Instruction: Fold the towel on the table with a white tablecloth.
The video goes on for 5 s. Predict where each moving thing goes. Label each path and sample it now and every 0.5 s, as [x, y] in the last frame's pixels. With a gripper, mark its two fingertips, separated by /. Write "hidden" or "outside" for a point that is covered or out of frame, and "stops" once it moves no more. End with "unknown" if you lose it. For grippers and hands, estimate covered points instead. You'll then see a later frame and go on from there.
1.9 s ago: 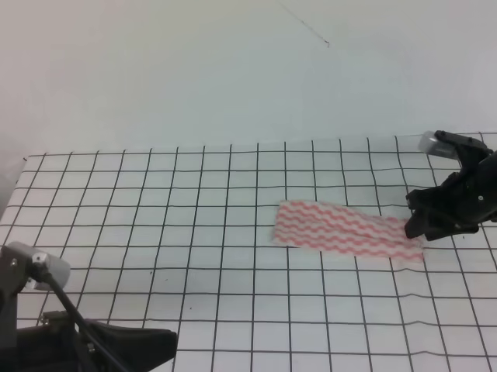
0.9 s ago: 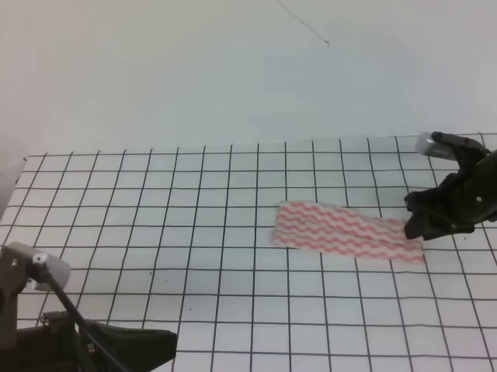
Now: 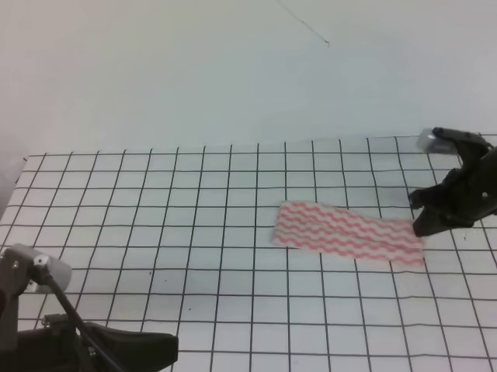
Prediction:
pink and white wavy striped towel: [346, 232] [346, 232] [348, 233] [350, 235] [352, 236] [351, 235] [349, 233] [345, 229] [337, 226] [313, 226] [305, 226]
left gripper: [177, 339]/[176, 356] [181, 349]/[180, 366] [183, 354]/[182, 370] [184, 355]/[183, 370] [184, 356]/[183, 370] [183, 355]/[183, 370] [182, 353]/[182, 370] [182, 353]/[181, 369] [182, 353]/[181, 369] [181, 358]/[180, 370] [180, 367]/[178, 370]
right gripper: [415, 232]/[411, 198] [414, 231]/[407, 200] [414, 230]/[407, 201] [415, 229]/[409, 201] [416, 230]/[411, 202] [412, 236]/[408, 202] [402, 236]/[399, 202] [390, 223]/[388, 203] [368, 214]/[366, 205] [312, 217]/[309, 208] [287, 216]/[285, 206]

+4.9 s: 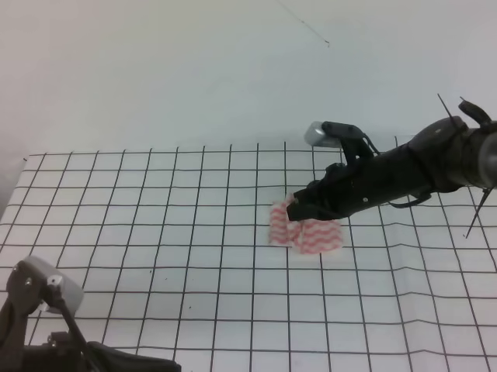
pink and white wavy striped towel: [306, 226] [301, 226] [301, 226] [301, 226] [301, 224] [301, 217] [304, 209] [319, 243] [324, 250] stops
left gripper: [180, 366]/[179, 370] [180, 370]/[178, 370] [181, 366]/[180, 370] [182, 367]/[180, 370] [182, 369]/[180, 370] [181, 369]/[178, 370] [178, 370]/[175, 370] [182, 363]/[182, 370] [184, 361]/[183, 370] [170, 348]/[171, 363] [123, 306]/[128, 327]
right gripper: [290, 219]/[288, 209] [276, 204]/[274, 192] [291, 199]/[289, 189] [288, 202]/[285, 192] [284, 214]/[280, 205] [292, 213]/[288, 204] [300, 198]/[296, 188] [315, 232]/[308, 223] [331, 188]/[325, 176] [370, 119]/[363, 97] outside

